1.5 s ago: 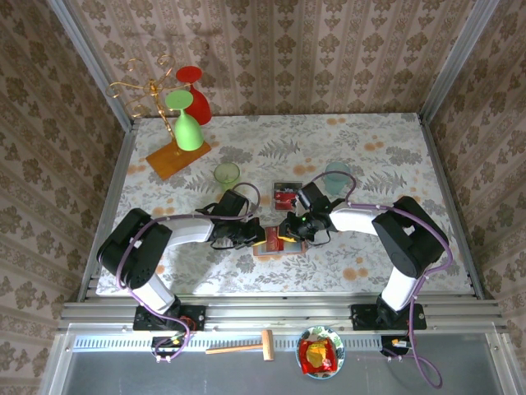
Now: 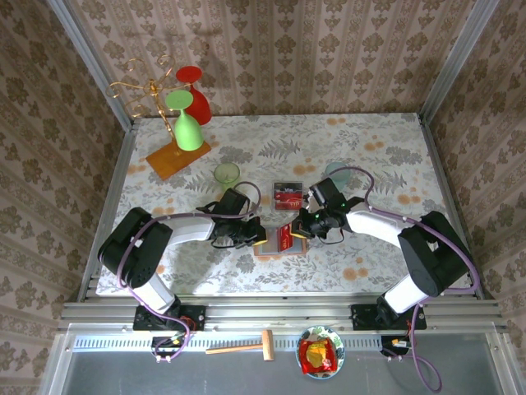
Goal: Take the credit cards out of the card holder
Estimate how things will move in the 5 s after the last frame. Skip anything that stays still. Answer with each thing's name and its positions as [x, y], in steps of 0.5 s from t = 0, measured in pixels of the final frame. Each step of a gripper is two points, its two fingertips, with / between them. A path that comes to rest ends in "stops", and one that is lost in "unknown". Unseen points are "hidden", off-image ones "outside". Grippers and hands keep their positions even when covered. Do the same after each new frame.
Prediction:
red credit card: [285, 237] [292, 226] [299, 216] [297, 200] [289, 193] [289, 194] [289, 196] stops
robot's left gripper: [266, 239]/[266, 239] [265, 233]/[265, 233] [262, 231]/[262, 231] [250, 228]/[251, 228] [243, 228]/[244, 228] [242, 230]/[244, 229] [242, 230]/[243, 230] [242, 231]/[243, 230] [247, 231]/[248, 230] [254, 235]/[256, 234] [256, 241]/[257, 241]
robot's right gripper: [292, 232]/[292, 232] [292, 222]/[293, 222] [301, 212]/[301, 211] [297, 194]/[297, 193] [289, 188]/[289, 187] [288, 186]/[288, 186] [288, 193]/[288, 192] [290, 199]/[290, 196] [284, 201]/[286, 197] [282, 212]/[285, 211] [272, 222]/[276, 223]

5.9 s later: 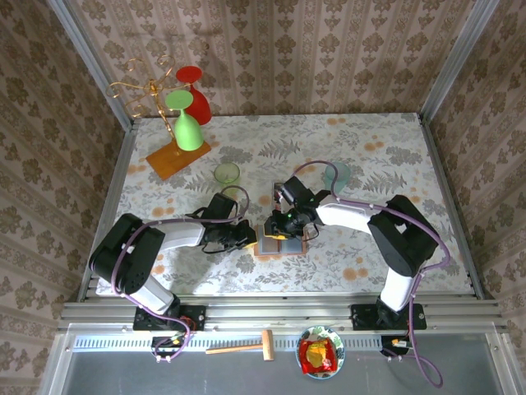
robot's left gripper: [256, 241]/[257, 241] [256, 241]/[257, 241] [256, 241]/[257, 241] [256, 241]/[257, 241] [256, 241]/[257, 241] [259, 231]/[263, 229] [265, 233]/[270, 230] [265, 236]/[270, 233] [267, 236]/[271, 233] stops
robot's right gripper: [266, 234]/[273, 236] [266, 236]/[274, 238] [268, 237]/[275, 239] [271, 239]/[279, 240] [273, 239]/[281, 241] [275, 238]/[282, 240] [275, 236]/[282, 239] [276, 235]/[282, 238] [276, 235]/[282, 238] [275, 234]/[282, 238] [277, 230]/[284, 234]

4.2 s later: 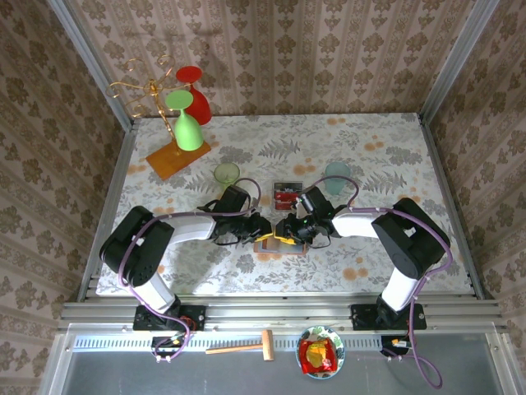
robot's left gripper: [269, 234]/[272, 232] [269, 235]/[273, 232] [272, 231]/[276, 228] [282, 226]/[287, 223] [289, 230]/[295, 226] [290, 230]/[296, 227] [283, 233]/[290, 230] [270, 234]/[276, 230] [260, 240]/[266, 237] [262, 242]/[268, 239] [263, 237]/[267, 235]
robot's right gripper: [275, 235]/[282, 238] [276, 234]/[283, 237] [280, 228]/[287, 231] [291, 220]/[299, 224] [303, 223]/[311, 227] [303, 226]/[312, 230] [298, 230]/[306, 234] [283, 233]/[292, 237] [275, 233]/[283, 236] stops

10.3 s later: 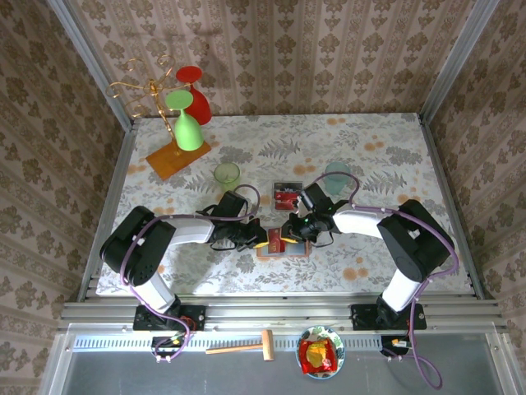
red credit card: [277, 240] [282, 240] [290, 236] [293, 231] [296, 223] [298, 212] [293, 197] [290, 193] [288, 193] [288, 198] [288, 198]
robot's left gripper: [268, 242]/[268, 241] [268, 242]/[268, 242] [268, 242]/[268, 242] [269, 240]/[269, 239] [267, 234]/[267, 233] [256, 228]/[257, 228] [245, 232]/[246, 232] [243, 233]/[244, 232] [239, 233]/[240, 232] [237, 232]/[238, 231] [225, 229]/[230, 225]
robot's right gripper: [281, 237]/[284, 238] [288, 235]/[289, 236] [295, 232]/[296, 233] [297, 227]/[297, 227] [303, 219]/[304, 218] [297, 208]/[297, 207] [292, 193]/[292, 192] [289, 187]/[289, 187] [289, 189]/[289, 188] [289, 196]/[289, 193] [297, 191]/[299, 182]

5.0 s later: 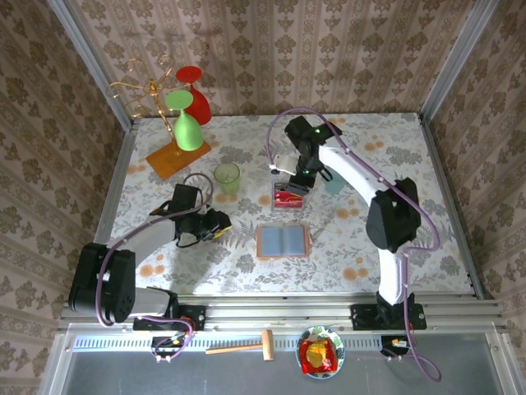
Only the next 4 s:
robot's left gripper: [225, 229]/[231, 225] [198, 222]/[218, 209] [168, 212]/[194, 202] [144, 209]/[172, 200] [149, 201]/[177, 196] [160, 190]/[187, 189] [161, 184]/[189, 185] stops
robot's right gripper: [296, 191]/[299, 183] [313, 202]/[327, 183] [334, 201]/[362, 188] [348, 195]/[377, 191] [354, 181]/[384, 181] [349, 184]/[377, 183] stops

